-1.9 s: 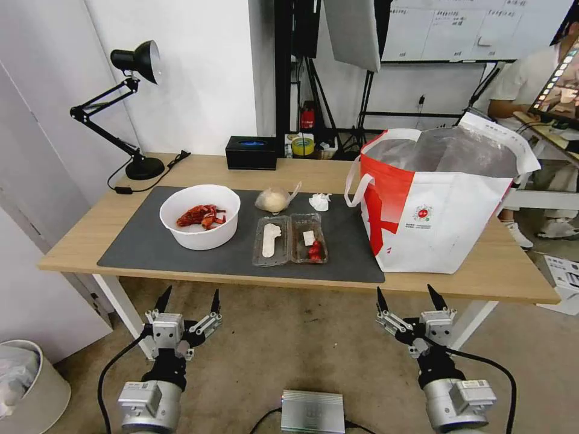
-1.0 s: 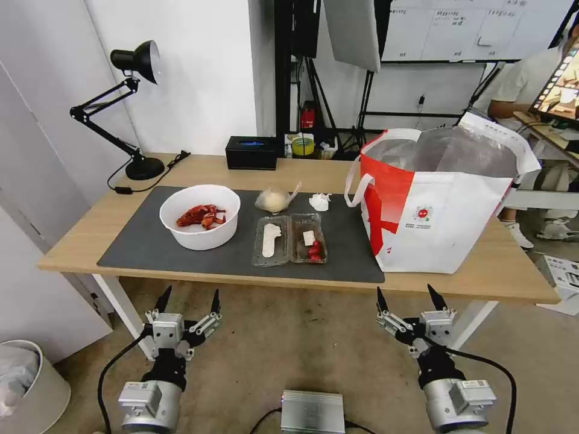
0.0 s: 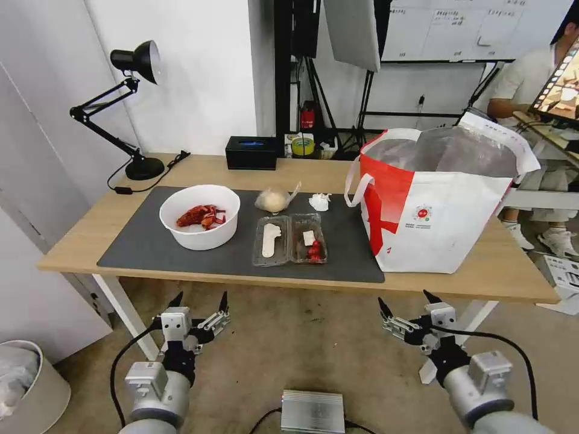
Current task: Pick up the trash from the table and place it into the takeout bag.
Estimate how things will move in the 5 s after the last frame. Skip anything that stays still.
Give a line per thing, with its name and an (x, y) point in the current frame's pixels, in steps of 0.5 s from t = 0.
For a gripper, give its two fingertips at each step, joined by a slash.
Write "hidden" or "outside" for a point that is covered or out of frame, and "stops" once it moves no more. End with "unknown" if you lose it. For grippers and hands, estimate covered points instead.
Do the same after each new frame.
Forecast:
robot's left gripper: (181, 295)/(227, 294) (205, 309)/(248, 305) (188, 257)/(234, 251) (195, 260)/(240, 254) (201, 266)/(244, 260) (216, 274)/(255, 266) (260, 278)/(282, 255) (279, 281)/(300, 257) (279, 282)/(299, 256) (281, 281)/(299, 253) (279, 276)/(296, 247)
robot's right gripper: (425, 294)/(380, 301) (418, 268)/(373, 279) (421, 264)/(375, 274) (421, 267)/(375, 277) (418, 269)/(372, 280) (416, 270)/(371, 281) (416, 270)/(372, 281) (418, 272)/(374, 283) stops

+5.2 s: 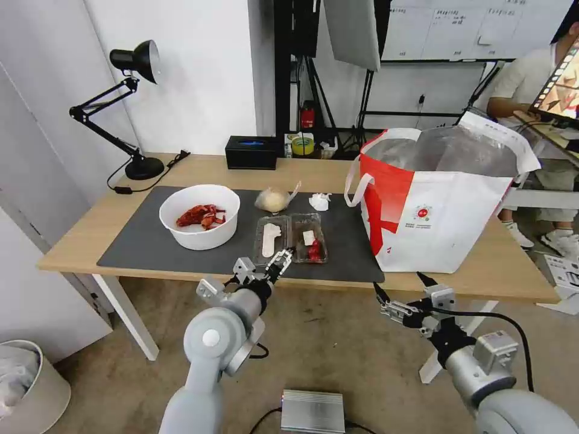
clear plastic clamshell food box: (290, 240) (290, 240) (290, 240) (290, 240) (290, 239) (291, 237) (295, 236) (302, 235) (307, 236) stops
robot's left gripper: (276, 276)/(293, 247) (271, 273)/(287, 244) (271, 269)/(288, 240) (275, 268)/(292, 239) (274, 266)/(291, 238) (268, 256)/(283, 226) (269, 247)/(283, 217) (281, 244)/(296, 215) (288, 244)/(303, 215) (292, 227)/(316, 218) (311, 226)/(318, 228)

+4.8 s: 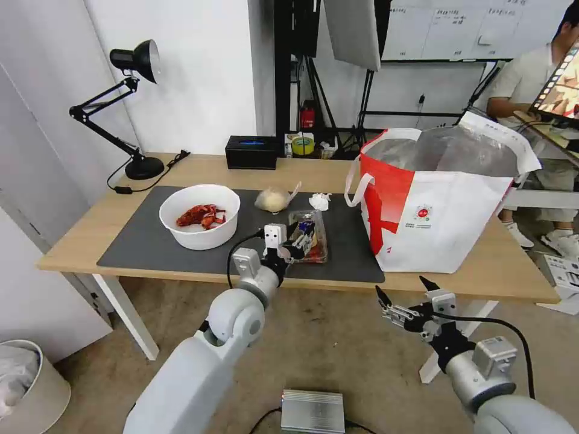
robot's left gripper: (298, 224)/(314, 225) (313, 228)/(313, 228) (314, 241)/(314, 241) (311, 242)/(311, 242) (312, 244)/(312, 244) (312, 248)/(312, 249) (313, 247)/(313, 247) (313, 244)/(314, 244) stops
robot's right gripper: (422, 280)/(378, 289) (423, 276)/(380, 283) (417, 272)/(380, 267) (392, 247)/(372, 230) (378, 238)/(364, 217) (354, 237)/(338, 215) (342, 234)/(323, 213) (335, 235)/(314, 215) (328, 232)/(306, 213) (321, 235)/(298, 217) (318, 236)/(295, 218)

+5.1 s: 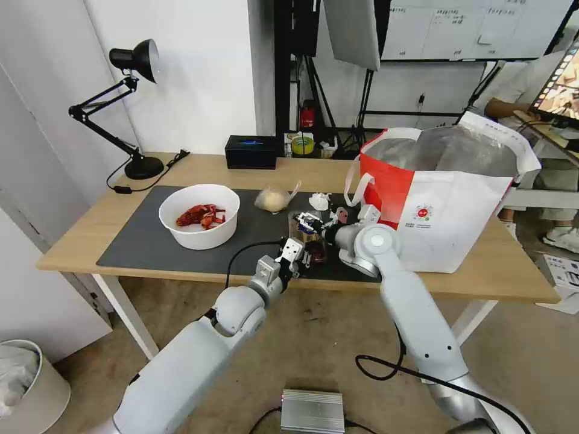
clear plastic clamshell food box: (307, 237) (304, 236) (304, 236) (302, 236) (301, 236) (300, 236) (299, 237) (298, 234) (298, 230) (297, 220) (301, 163)
robot's left gripper: (315, 242)/(315, 242) (315, 243)/(315, 243) (317, 243)/(317, 243) (317, 243)/(317, 243) (318, 242)/(318, 243) (317, 243)/(318, 243) (315, 240)/(315, 240) (299, 238)/(299, 238) (276, 242)/(276, 242) (240, 251)/(260, 257) (201, 249)/(241, 259)
robot's right gripper: (317, 237)/(294, 219) (314, 237)/(291, 219) (316, 234)/(292, 217) (313, 238)/(289, 222) (312, 235)/(296, 224) (307, 231)/(304, 229) (308, 231)/(308, 231) (309, 227)/(309, 227) (308, 223)/(307, 223) (306, 210)/(306, 210) (311, 152)/(311, 152)

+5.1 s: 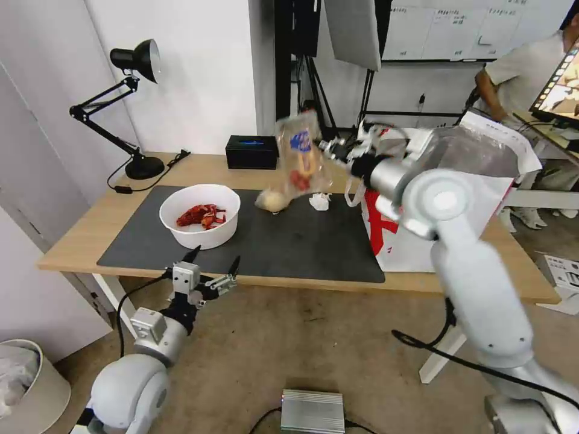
clear plastic clamshell food box: (302, 155) (365, 119) (431, 111) (441, 135) (430, 154) hidden hidden hidden hidden hidden hidden
robot's left gripper: (198, 248)/(239, 258) (200, 249)/(241, 258) (213, 251)/(253, 260) (217, 256)/(257, 265) (221, 257)/(261, 266) (220, 257)/(260, 266) (218, 255)/(258, 264) (198, 251)/(240, 257) (180, 253)/(223, 258) (170, 255)/(213, 263) (186, 269)/(227, 275)
robot's right gripper: (317, 139)/(317, 139) (384, 104)/(384, 104) (457, 96)/(457, 96) (461, 119)/(461, 119) (444, 142)/(444, 142) (444, 152)/(438, 147) (448, 143)/(429, 128) (414, 133)/(383, 136) (380, 217)/(343, 237) (370, 266)/(332, 281) (382, 268)/(344, 278)

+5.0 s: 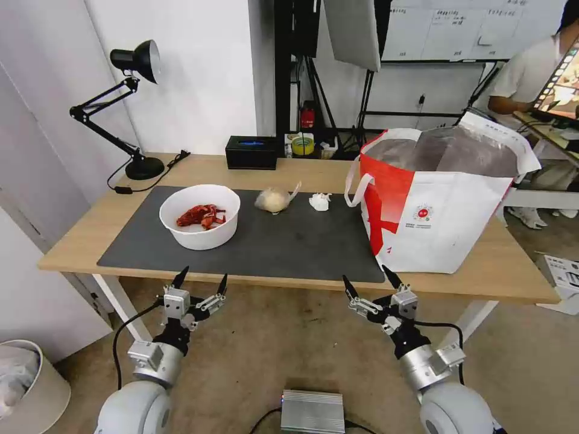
robot's left gripper: (186, 269)/(227, 276) (190, 271)/(230, 278) (198, 269)/(238, 277) (194, 265)/(234, 273) (188, 266)/(229, 274) (185, 268)/(226, 276) (186, 272)/(227, 279) (189, 273)/(230, 280) stops
robot's right gripper: (382, 268)/(345, 278) (383, 262)/(345, 272) (376, 246)/(337, 255) (361, 229)/(325, 237) (350, 218)/(314, 226) (344, 212)/(309, 218) (346, 205)/(311, 209) (346, 202)/(311, 205) (345, 196)/(312, 199) (345, 192)/(312, 195) (343, 192)/(311, 194)

